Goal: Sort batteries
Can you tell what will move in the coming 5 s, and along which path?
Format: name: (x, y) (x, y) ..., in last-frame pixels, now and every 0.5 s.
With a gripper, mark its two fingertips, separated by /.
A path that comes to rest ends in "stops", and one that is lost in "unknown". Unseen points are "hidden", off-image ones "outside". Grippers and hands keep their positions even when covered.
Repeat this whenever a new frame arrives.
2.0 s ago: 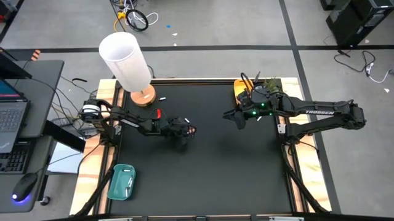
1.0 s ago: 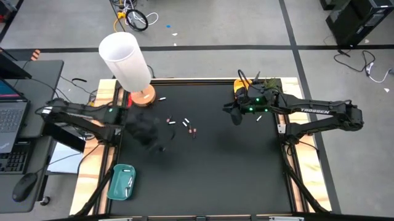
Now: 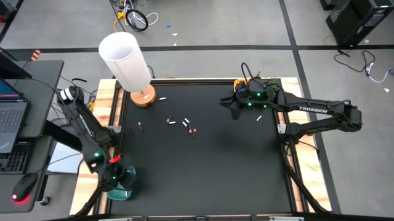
left gripper: (119, 188)/(122, 188) (120, 188)/(123, 187) (120, 188)/(125, 187) (123, 183)/(128, 181) (136, 157)/(140, 153) (143, 139)/(144, 133) (141, 132)/(141, 126) (140, 129)/(140, 124) (140, 128)/(140, 124) (152, 121)/(151, 118) (170, 110)/(170, 107)
right gripper: (220, 99)/(219, 104) (219, 99)/(218, 103) (218, 98)/(217, 102) (217, 100)/(216, 104) (215, 112)/(215, 117) (214, 117)/(215, 121) (215, 111)/(216, 115) stops

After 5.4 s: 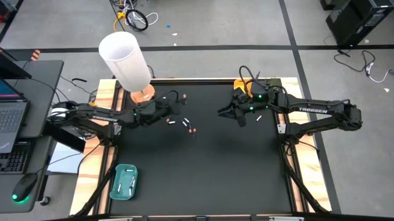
black and copper battery: (185, 99) (198, 87) (204, 82) (205, 83) (206, 85) (207, 88) (208, 92) (209, 95) (209, 95) (209, 96) hidden
left gripper: (185, 101)/(184, 99) (198, 89)/(197, 87) (205, 85)/(204, 82) (205, 85)/(204, 83) (206, 87)/(205, 85) (207, 91)/(206, 89) (208, 95)/(207, 92) (209, 98)/(208, 95) (209, 98)/(208, 96) (209, 99)/(208, 95) (210, 101)/(208, 97)
right gripper: (217, 110)/(218, 115) (214, 108)/(214, 112) (211, 107)/(211, 112) (207, 104)/(208, 109) (206, 102)/(206, 107) (206, 100)/(206, 106) (206, 99)/(206, 104) (206, 98)/(206, 103) (206, 98)/(206, 103) (206, 99)/(206, 102) (217, 99)/(217, 101)

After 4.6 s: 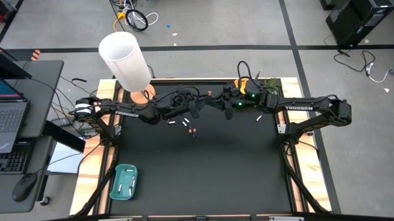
black and copper battery: (209, 96) hidden hidden hidden hidden hidden (241, 98) hidden hidden (241, 98) (241, 98)
left gripper: (209, 99)/(207, 95) (211, 102)/(209, 98) (212, 104)/(210, 100) (211, 108)/(208, 104) (204, 113)/(203, 108) (198, 118)/(198, 113) (182, 128)/(183, 123) (190, 133)/(191, 128) (197, 134)/(199, 129) (194, 135)/(196, 130) (194, 135)/(195, 130)
right gripper: (206, 99)/(206, 102) (220, 98)/(220, 101) (233, 97)/(234, 100) (241, 97)/(242, 100) (240, 99)/(241, 103) (239, 101)/(239, 106) (238, 110)/(239, 115) (232, 112)/(233, 117) (233, 114)/(234, 118) (235, 112)/(237, 116) (236, 111)/(238, 116)

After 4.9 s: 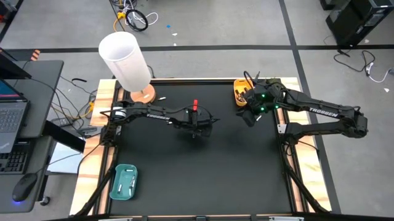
black and copper battery: (195, 133) hidden hidden hidden hidden hidden (250, 112) (250, 107) (250, 106) (249, 104) (242, 100)
left gripper: (194, 135)/(195, 130) (194, 135)/(195, 131) (194, 134)/(195, 132) (195, 134)/(196, 132) (215, 130)/(216, 127) (233, 122)/(233, 119) (250, 114)/(249, 111) (251, 109)/(250, 107) (250, 108)/(250, 105) (251, 107)/(250, 104) (247, 109)/(246, 104)
right gripper: (236, 111)/(238, 116) (236, 111)/(238, 116) (236, 111)/(238, 115) (236, 111)/(238, 115) (236, 108)/(237, 112) (242, 105)/(243, 110) (248, 102)/(248, 107) (246, 100)/(246, 105) (245, 100)/(245, 105) (243, 100)/(243, 104) (239, 98)/(239, 101)

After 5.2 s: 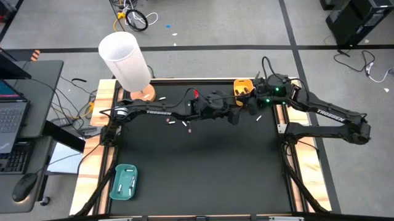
left gripper: (244, 109)/(244, 104) (223, 118)/(223, 113) (215, 122)/(216, 116) (213, 117)/(214, 112) (206, 112)/(207, 106) (192, 115)/(192, 110) (171, 116)/(171, 110) (166, 120)/(166, 114) (170, 122)/(170, 117) stops
right gripper: (236, 97)/(236, 99) (239, 95)/(239, 97) (241, 95)/(242, 99) (241, 92)/(242, 97) (240, 90)/(241, 95) (240, 94)/(240, 99) (222, 105)/(222, 110) (208, 112)/(208, 117) (210, 114)/(210, 119) (214, 111)/(215, 116) (216, 109)/(217, 114)

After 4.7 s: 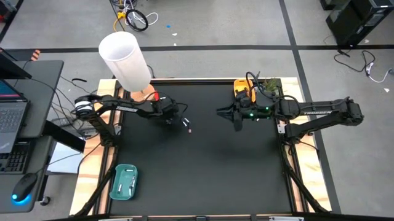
black and copper battery: (169, 118) hidden hidden (195, 96) (199, 101) (201, 104) (205, 104) (207, 105) (213, 98) hidden hidden
left gripper: (169, 121)/(169, 116) (171, 118)/(170, 115) (182, 105)/(180, 103) (197, 94)/(196, 91) (200, 99)/(200, 96) (202, 102)/(202, 100) (207, 104)/(206, 101) (208, 106)/(206, 101) (207, 104)/(205, 99) (207, 109)/(205, 104) (207, 110)/(205, 105)
right gripper: (216, 109)/(217, 114) (216, 108)/(217, 113) (218, 104)/(217, 109) (216, 102)/(214, 107) (204, 104)/(202, 110) (201, 105)/(199, 110) (201, 105)/(200, 110) (202, 107)/(202, 109) (212, 97)/(212, 99) (236, 93)/(236, 95) (238, 93)/(238, 97)

